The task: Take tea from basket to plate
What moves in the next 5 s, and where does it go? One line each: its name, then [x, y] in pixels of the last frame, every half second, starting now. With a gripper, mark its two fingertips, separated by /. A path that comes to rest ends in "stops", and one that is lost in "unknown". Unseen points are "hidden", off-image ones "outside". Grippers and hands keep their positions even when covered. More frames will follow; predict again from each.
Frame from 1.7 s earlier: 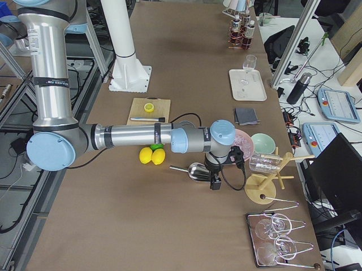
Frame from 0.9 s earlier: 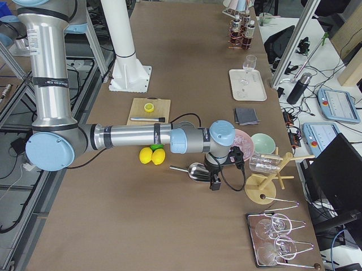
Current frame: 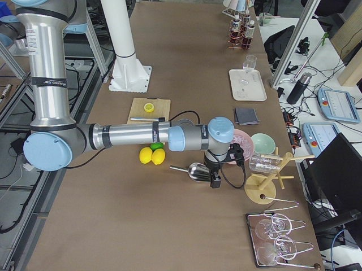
copper wire basket: [240, 33] [240, 33] [240, 33] [240, 33] [240, 32] [240, 32] [240, 31] [237, 30] [231, 28] [226, 26] [216, 38]
tea bottle: [248, 36] [248, 36] [248, 36] [248, 36] [248, 35] [248, 34] [248, 34] [245, 32] [239, 29] [234, 26] [224, 39]
tea bottle: [235, 30] [235, 30] [235, 30] [235, 30] [235, 30] [234, 29] [234, 28] [231, 26] [224, 23] [218, 21] [209, 33]
tea bottle: [244, 25] [244, 25] [244, 25] [244, 25] [244, 25] [244, 25] [244, 24] [240, 22] [234, 19] [228, 16] [220, 27]
robot's left gripper: outside outside outside outside/[242, 1] [251, 3]/[241, 5] [249, 5]/[244, 5] [249, 4]/[246, 4] outside/[243, 1] outside outside [223, 8]/[219, 8]
robot's right gripper: [208, 166]/[212, 185] [202, 165]/[206, 184] [205, 159]/[209, 178] [201, 164]/[204, 184] [201, 168]/[203, 187] [201, 170]/[203, 190] [201, 175]/[202, 196] [203, 176]/[204, 196] [211, 168]/[213, 187] [221, 149]/[219, 168] [229, 125]/[225, 141]

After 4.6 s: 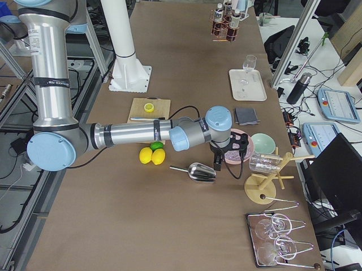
copper wire basket: [225, 25] [215, 40] [204, 53] [193, 59] [191, 63] [189, 66] stops
tea bottle: [233, 26] [222, 41] [211, 56] [201, 63] [198, 66] [197, 69] [198, 70] [197, 71] stops
tea bottle: [217, 20] [208, 34] [198, 48] [188, 54] [185, 58] [184, 61] [185, 62] [184, 63] stops
tea bottle: [227, 16] [219, 29] [211, 42] [201, 49] [199, 52] [197, 54] [198, 56] [197, 57] stops
robot's left gripper: outside [221, 10]/[218, 11] [209, 22]/[206, 22] [201, 28]/[197, 29] [196, 32]/[193, 32] [195, 35]/[192, 36] [195, 37]/[191, 37] stops
robot's right gripper: [222, 147]/[218, 165] [230, 121]/[226, 137] [233, 97]/[225, 110] [222, 84]/[213, 95] [213, 80]/[204, 90] [209, 79]/[200, 89] [213, 66]/[204, 74] [209, 58]/[200, 67] [203, 59]/[194, 66] [202, 58]/[193, 64] [200, 56]/[193, 62]

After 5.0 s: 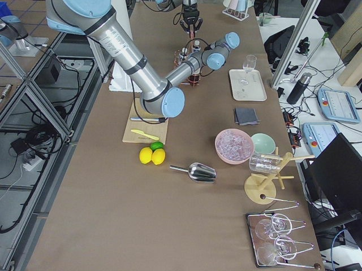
copper wire basket: [188, 68] [188, 68] [189, 68] [189, 68] [189, 68] [192, 68] [194, 67] [196, 64] [200, 58] [206, 50] [213, 41]
tea bottle: [195, 71] [195, 71] [195, 70] [197, 66] [199, 62] [204, 55] [214, 54] [225, 59] [233, 64] [236, 70] [239, 75]
tea bottle: [182, 64] [182, 64] [182, 64] [183, 64] [184, 65] [185, 65] [188, 63] [190, 60] [194, 54] [201, 45] [207, 36]
tea bottle: [195, 57] [195, 57] [195, 57] [195, 57] [194, 57] [197, 57] [199, 56] [202, 54] [206, 48] [213, 39] [220, 30]
robot's left gripper: [193, 39]/[190, 39] [193, 39]/[190, 39] [193, 39]/[190, 39] [193, 39]/[190, 39] [194, 39]/[190, 39] [194, 38]/[190, 39] [195, 37]/[191, 38] [198, 33]/[194, 34] [206, 25]/[202, 26] [214, 14]/[210, 15] [223, 3]/[219, 3]
robot's right gripper: [201, 56]/[193, 62] [198, 57]/[192, 61] [197, 57]/[194, 59] [201, 51]/[198, 54] [203, 43]/[199, 45] [209, 34]/[205, 36] [219, 37]/[215, 40] [225, 46]/[222, 50] [228, 53]/[226, 57] [235, 60]/[232, 64] [240, 63]/[237, 67]

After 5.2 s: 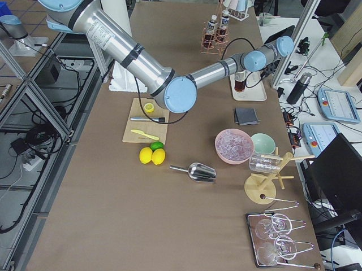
copper wire basket: [215, 37] [222, 27] [227, 22] [230, 21] [234, 20] [235, 20] [235, 20] [235, 21] [234, 22] stops
tea bottle: [240, 78] [241, 77] [243, 75] [246, 73] [249, 70] [252, 71] [255, 74] stops
tea bottle: [210, 32] [216, 22] [221, 18] [225, 17] [229, 16] [230, 16] [231, 17] [230, 18] [229, 20] stops
tea bottle: [223, 26] [227, 18] [231, 14] [235, 13] [239, 12] [241, 12] [241, 13] [241, 15] [239, 16] stops
robot's right gripper: [241, 63]/[238, 66] [243, 61]/[239, 64] [243, 64]/[239, 68] [242, 60]/[240, 65] [245, 60]/[244, 65] [247, 66]/[247, 71] [248, 67]/[249, 72] stops

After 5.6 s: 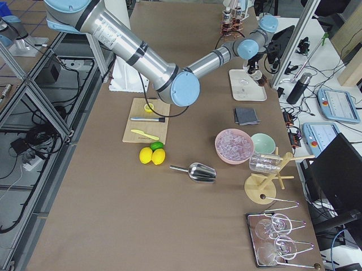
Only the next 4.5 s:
tea bottle: [257, 76] [252, 78] [247, 81] [245, 82] [244, 81] [244, 80] [243, 81] [242, 83] [242, 84] [245, 83]
robot's left gripper: outside outside outside outside outside outside/[206, 2] outside/[206, 0] stops
robot's right gripper: [248, 67]/[249, 72] [244, 65]/[242, 69] [242, 68]/[240, 73] [243, 70]/[240, 74] [244, 67]/[241, 71] [242, 68]/[240, 71] [242, 68]/[239, 73] [245, 66]/[240, 76] [247, 64]/[241, 76] [251, 64]/[247, 76]

